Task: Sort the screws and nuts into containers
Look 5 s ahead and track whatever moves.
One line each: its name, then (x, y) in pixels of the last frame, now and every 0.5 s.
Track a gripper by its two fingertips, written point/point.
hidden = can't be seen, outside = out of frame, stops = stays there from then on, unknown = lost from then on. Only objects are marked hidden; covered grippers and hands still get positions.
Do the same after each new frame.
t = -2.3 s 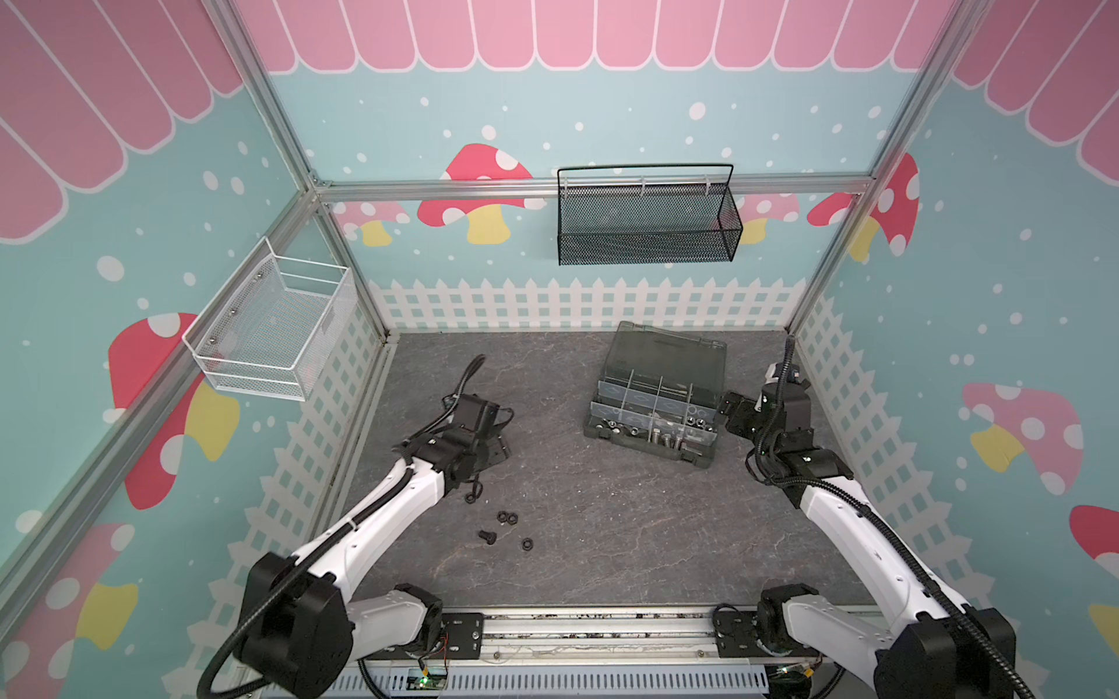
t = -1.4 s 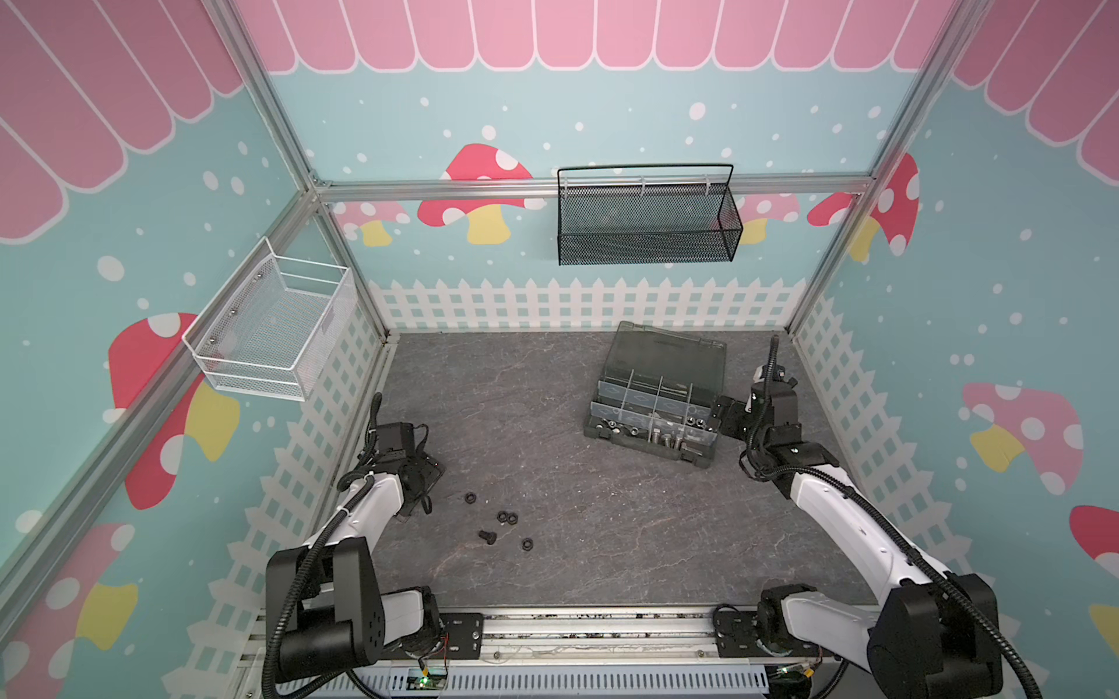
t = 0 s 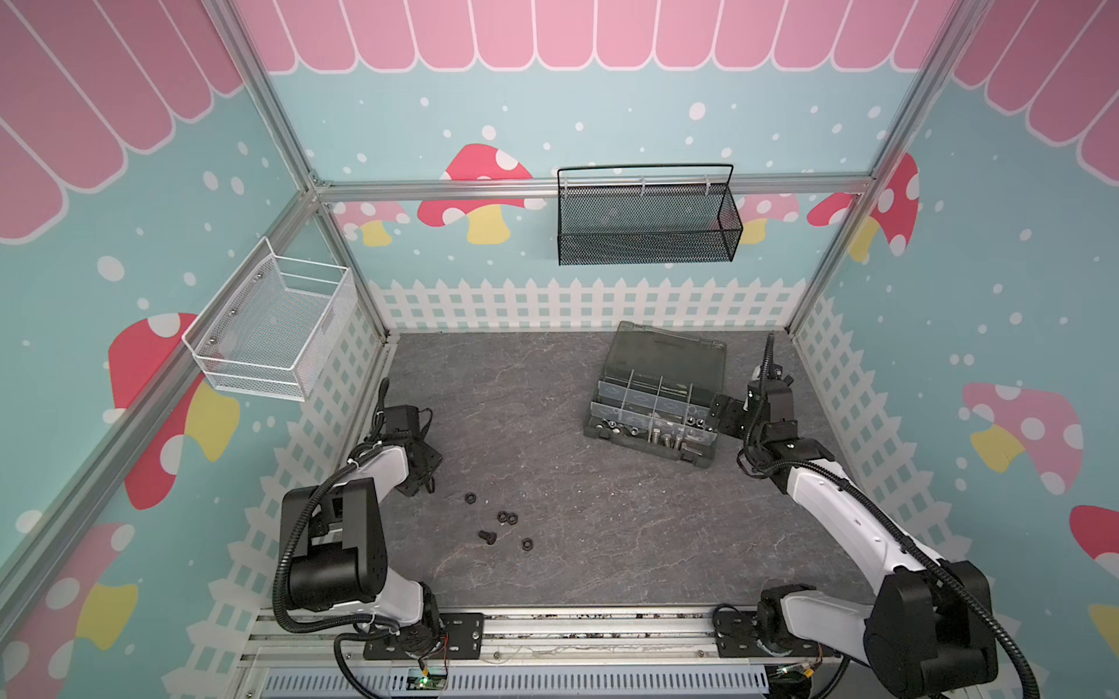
left gripper: (409, 475)/(427, 479) (414, 472)/(423, 475) (414, 470)/(421, 474) (417, 472)/(424, 475) (437, 469)/(444, 473) (519, 420)/(526, 424) (591, 388)/(598, 391) (599, 385)/(609, 391) (569, 417)/(582, 426) (522, 473)/(535, 484) (485, 527)/(499, 537)

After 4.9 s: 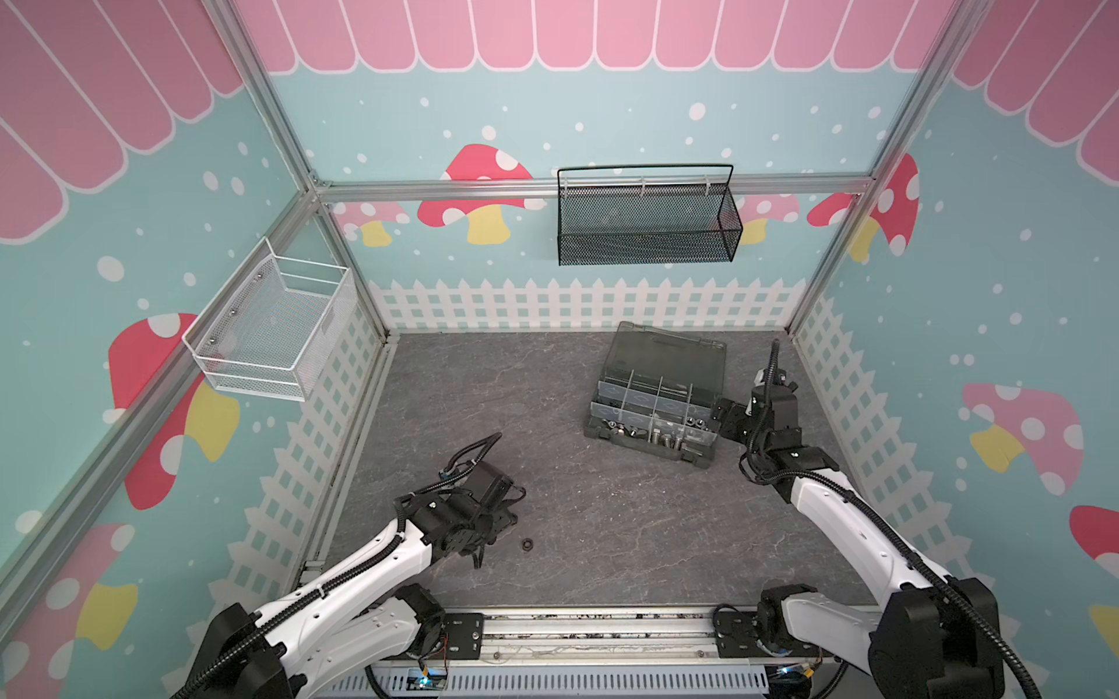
left gripper: (486, 526)/(500, 536) (479, 531)/(495, 540) (483, 533)/(493, 540) (483, 531)/(489, 536) (482, 527)/(489, 533) (501, 469)/(508, 475) (548, 407)/(555, 412) (580, 390)/(587, 395) (596, 390)/(604, 395) (596, 388)/(608, 395) (590, 371)/(601, 384)
right gripper: (717, 425)/(724, 409) (717, 425)/(724, 409) (717, 425)/(724, 409) (717, 425)/(724, 409) (717, 425)/(724, 409) (716, 425)/(723, 409) (708, 428)/(715, 412) (704, 428)/(711, 412) (703, 428)/(710, 412) (701, 428)/(708, 412) (686, 428)/(693, 412)

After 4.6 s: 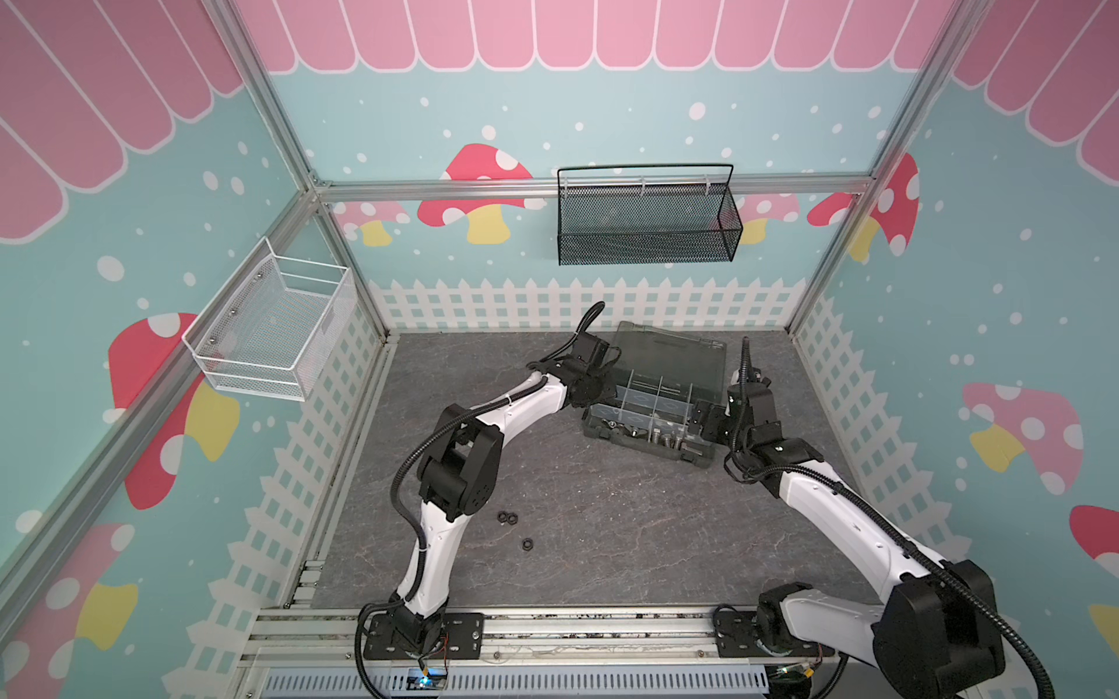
left gripper: (596, 388)/(608, 395) (585, 371)/(595, 385) (518, 404)/(530, 418) (476, 423)/(490, 435) (448, 437)/(462, 447) (435, 446)/(449, 454) (432, 447)/(446, 456) (432, 447)/(446, 456) (437, 445)/(451, 453) (454, 445)/(467, 455) (473, 447)/(486, 458)
right gripper: (701, 428)/(708, 412) (680, 429)/(687, 413) (631, 442)/(636, 428) (578, 490)/(585, 478) (540, 525)/(550, 516) (523, 545)/(533, 537) (523, 546)/(533, 540) (525, 545)/(532, 540) (531, 541)/(538, 536) (573, 492)/(580, 487) (621, 434)/(628, 429)

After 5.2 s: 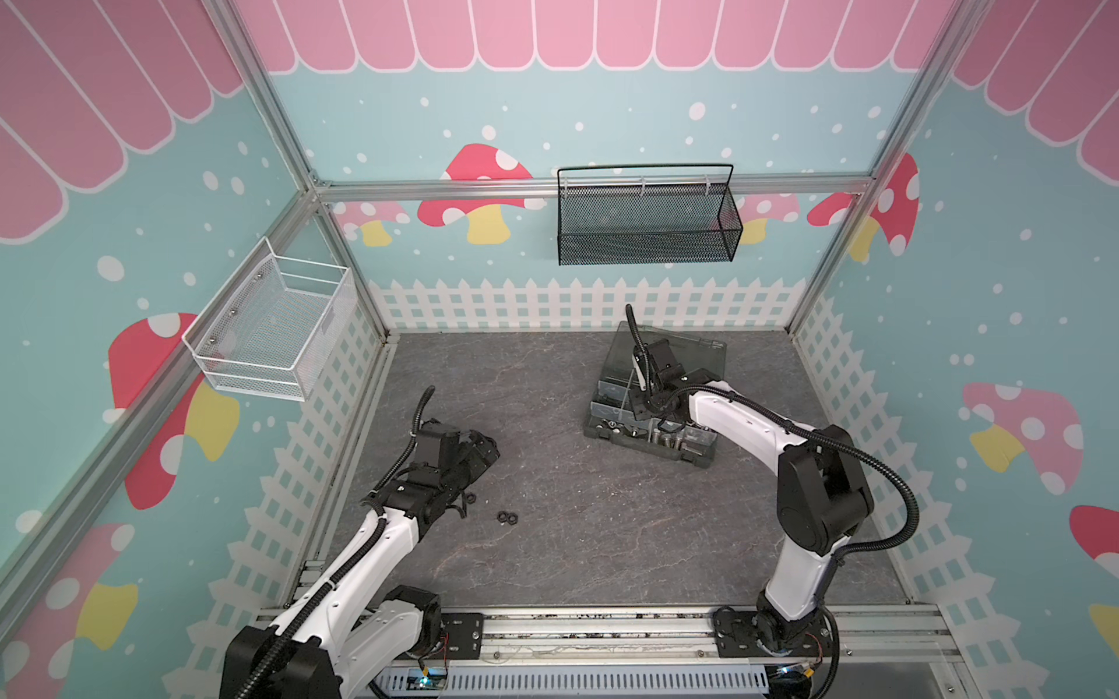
left gripper: (481, 447)/(493, 460) (481, 447)/(493, 459) (481, 446)/(493, 458) (468, 451)/(481, 463) (445, 463)/(459, 473) (437, 472)/(451, 481) (437, 472)/(451, 481) (437, 472)/(451, 481) (439, 470)/(453, 479) stops
right gripper: (640, 411)/(647, 405) (639, 406)/(647, 400) (635, 405)/(645, 398) (597, 431)/(608, 423) (534, 486)/(544, 477) (509, 520)/(520, 511) (508, 521)/(517, 514) (509, 523)/(516, 516) (519, 519)/(526, 514) (556, 484)/(563, 478) (611, 433)/(618, 428)

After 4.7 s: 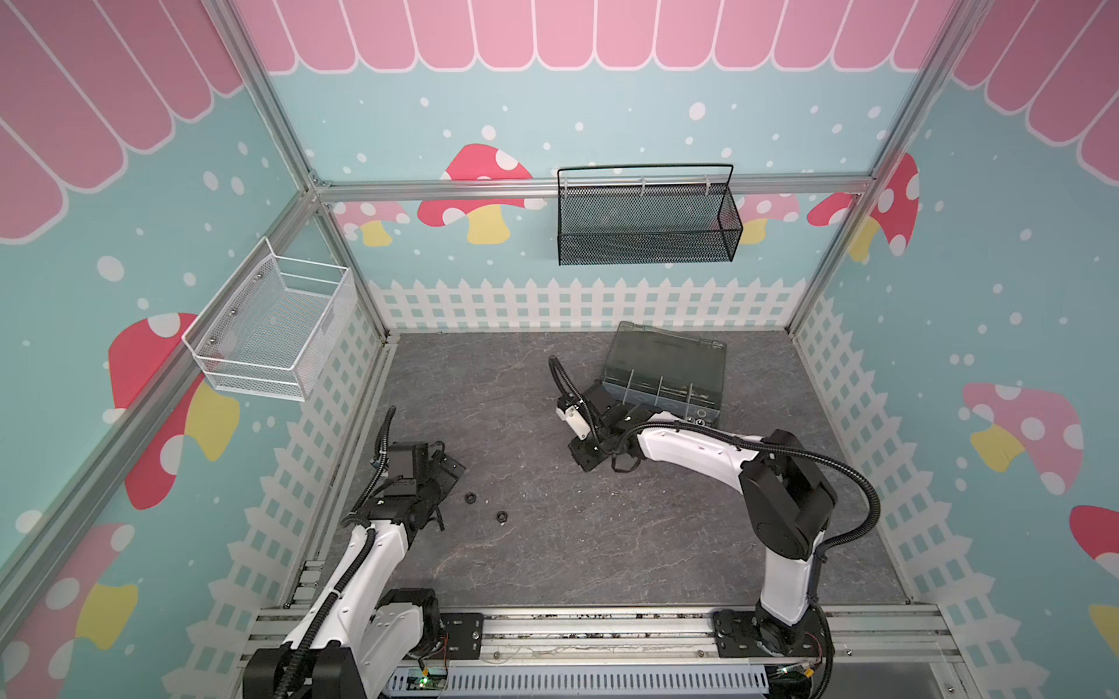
right gripper: (579, 458)/(586, 453) (633, 416)/(640, 411) (641, 409)/(648, 404) (641, 407)/(649, 402) (632, 407)/(642, 400) (594, 421)/(604, 412) (528, 473)/(538, 464) (498, 511)/(508, 502) stops

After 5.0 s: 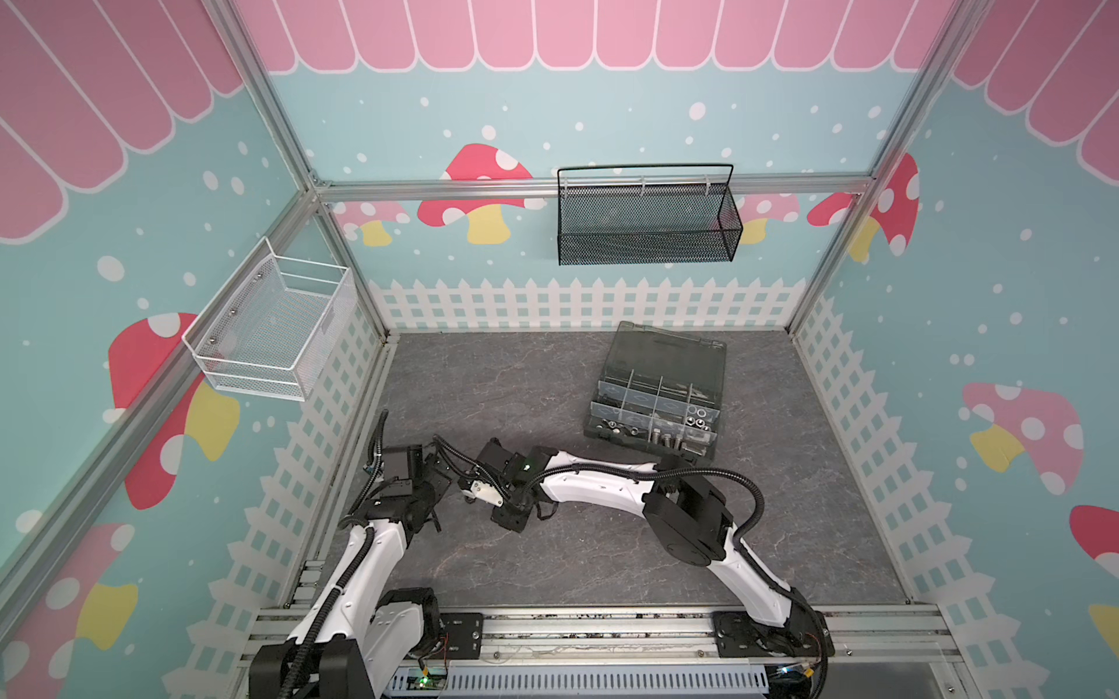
right gripper: (500, 519)/(507, 514) (557, 460)/(564, 454) (613, 415)/(620, 410) (630, 406)/(637, 400) (628, 404)/(637, 399) (611, 408)/(621, 402) (591, 414)/(601, 406) (559, 435)/(569, 426) (511, 479)/(522, 470) (481, 500)/(491, 491) (472, 504)/(483, 496)

